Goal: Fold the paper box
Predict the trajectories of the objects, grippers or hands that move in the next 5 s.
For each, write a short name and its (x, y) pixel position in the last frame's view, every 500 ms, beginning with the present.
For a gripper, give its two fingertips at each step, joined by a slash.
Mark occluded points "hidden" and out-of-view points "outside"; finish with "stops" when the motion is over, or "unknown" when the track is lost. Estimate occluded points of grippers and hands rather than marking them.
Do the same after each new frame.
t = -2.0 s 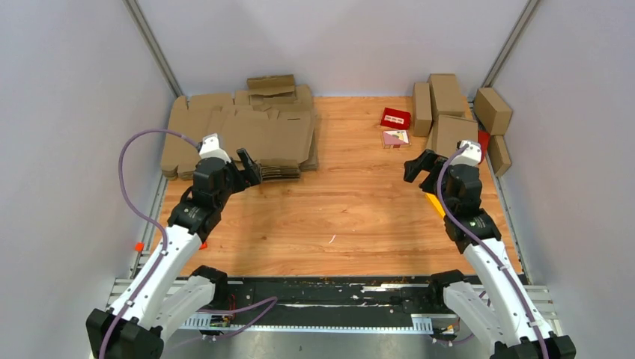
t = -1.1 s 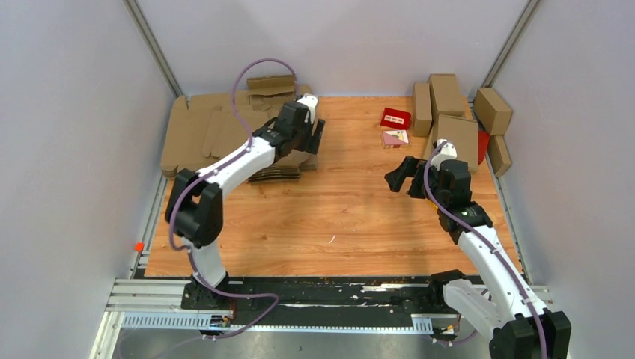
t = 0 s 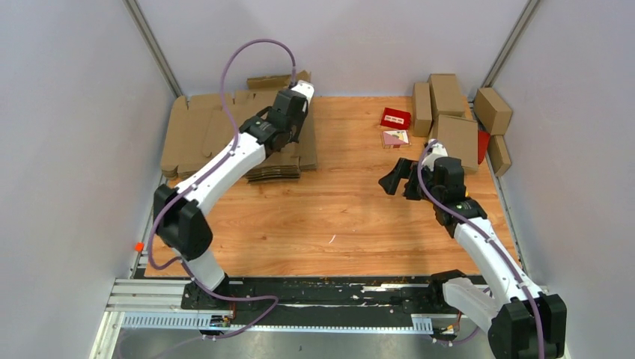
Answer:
brown cardboard box blank: (278, 123) (342, 154) (343, 174) (343, 175) (343, 175) (343, 175) (343, 175) (341, 178) (357, 167) (370, 159) (355, 172)
robot's left gripper: (290, 129)/(290, 129) (344, 184)/(344, 184) (337, 193)/(355, 200) (282, 172)/(306, 173) (272, 172)/(295, 171) (279, 171)/(301, 172) (276, 173)/(298, 173) (276, 172)/(298, 174) (275, 170)/(296, 172) (293, 167)/(309, 172) (283, 149)/(299, 152)
robot's right gripper: (381, 180)/(405, 184) (396, 178)/(422, 188) (408, 189)/(435, 204) (399, 201)/(425, 215) (379, 215)/(399, 230) (367, 199)/(383, 215) (361, 196)/(372, 210) (375, 199)/(376, 200) (392, 184)/(393, 185) (406, 164)/(407, 164) (395, 176)/(396, 176)

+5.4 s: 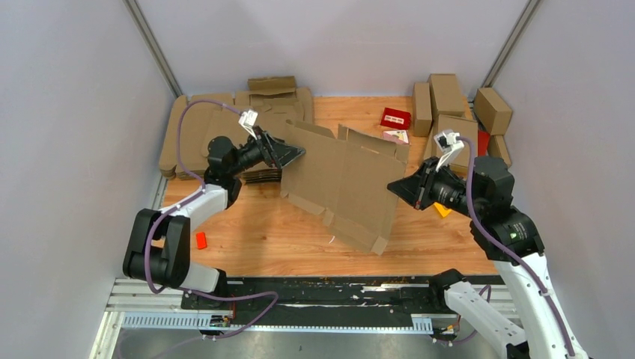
brown cardboard box blank: (342, 183) (332, 183) (327, 197) (324, 204) (322, 200) (320, 194) (318, 189) (316, 185) (317, 179) (317, 177) (320, 182)
robot's left gripper: (295, 144)/(303, 149) (300, 158)/(300, 158) (299, 177)/(299, 177) (293, 186)/(293, 186) (290, 185)/(290, 185) (283, 187)/(291, 190) (279, 184)/(288, 188) (282, 182)/(282, 182) (283, 173)/(283, 173) (287, 178)/(287, 178) (289, 180)/(289, 180)
robot's right gripper: (389, 184)/(390, 184) (381, 181)/(382, 181) (373, 192)/(376, 192) (362, 202)/(379, 203) (362, 202)/(368, 201) (365, 191)/(366, 191) (360, 190)/(362, 189) (355, 182)/(370, 177) (354, 184)/(381, 179) (355, 180)/(380, 179) (356, 175)/(379, 174)

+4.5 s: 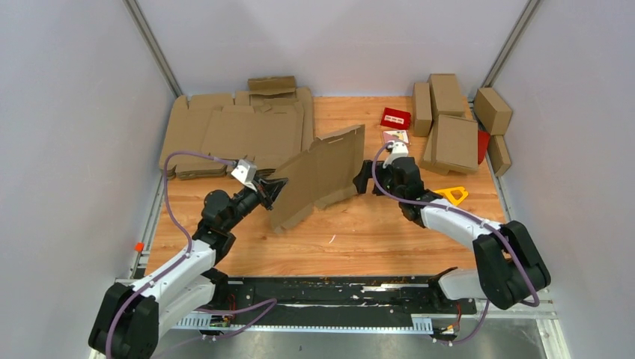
brown cardboard box blank: (317, 178) (320, 182) (321, 183) (321, 185) (321, 187) (322, 188) (324, 189) stops
robot's left gripper: (287, 178)/(287, 178) (289, 180)/(289, 180) (290, 180)/(290, 180) (291, 181)/(291, 181) (291, 181)/(291, 181) (293, 183)/(293, 183) (296, 183)/(296, 183) (297, 185)/(297, 185) stops
robot's right gripper: (355, 178)/(380, 178) (356, 176)/(379, 174) (345, 196)/(367, 191) (341, 210)/(363, 200) (340, 218)/(362, 206) (340, 216)/(361, 206) (338, 215)/(361, 206) (344, 208)/(371, 202) (348, 209)/(373, 204) (344, 214)/(369, 207) (339, 218)/(365, 209)

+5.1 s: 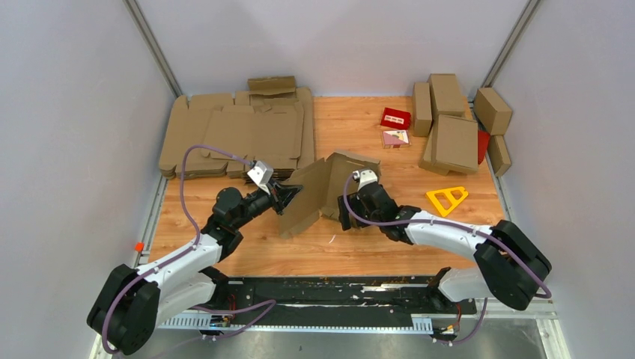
robot's right gripper: (340, 218)/(366, 210) (352, 209)/(380, 206) (352, 215)/(377, 211) (343, 226)/(370, 217) (340, 221)/(364, 213) (347, 212)/(363, 208) (348, 205)/(361, 203) (349, 200)/(365, 199) (345, 197)/(367, 196) (343, 201)/(370, 199) (342, 202)/(370, 200)

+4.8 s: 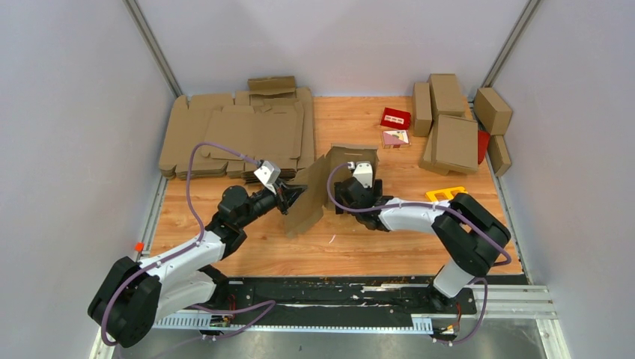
brown cardboard box blank: (328, 185) (329, 187) (330, 192) (333, 193) (335, 189) (330, 194) (321, 205) (328, 208) (322, 207) stops
robot's right gripper: (343, 202)/(370, 200) (343, 203)/(371, 200) (348, 201)/(378, 197) (365, 191)/(396, 189) (363, 196)/(392, 194) (364, 187)/(394, 183) (368, 215)/(397, 211) (364, 228)/(385, 227) (359, 228)/(381, 227) (354, 225)/(368, 223) (349, 222)/(350, 222)

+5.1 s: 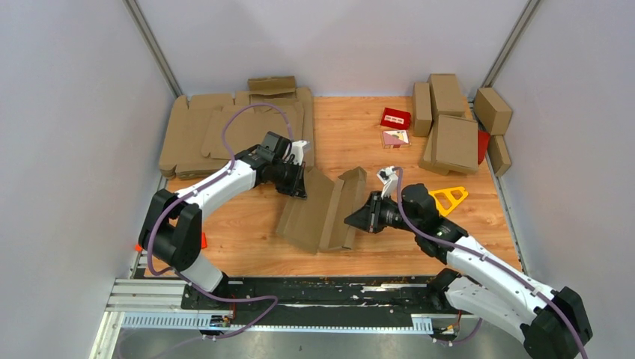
brown cardboard box blank: (321, 209) (323, 211) (323, 211) (323, 211) (328, 214) (331, 212) (318, 202) (309, 208) (308, 214) (309, 208) (309, 194)
robot's left gripper: (306, 198)/(306, 198) (305, 199)/(305, 199) (305, 200)/(305, 200) (305, 200)/(305, 200) (310, 201)/(310, 201) (313, 196)/(313, 196) (301, 178)/(301, 178) (299, 183)/(301, 184) (285, 163)/(305, 176) (250, 195)/(277, 198) (258, 224)/(280, 220)
robot's right gripper: (345, 219)/(346, 219) (338, 230)/(339, 229) (331, 234)/(331, 233) (330, 233)/(330, 233) (327, 234)/(327, 234) (327, 225)/(329, 223) (349, 216)/(355, 214) (351, 212)/(379, 207) (357, 207)/(385, 205) (350, 195)/(372, 191) (353, 196)/(356, 195)

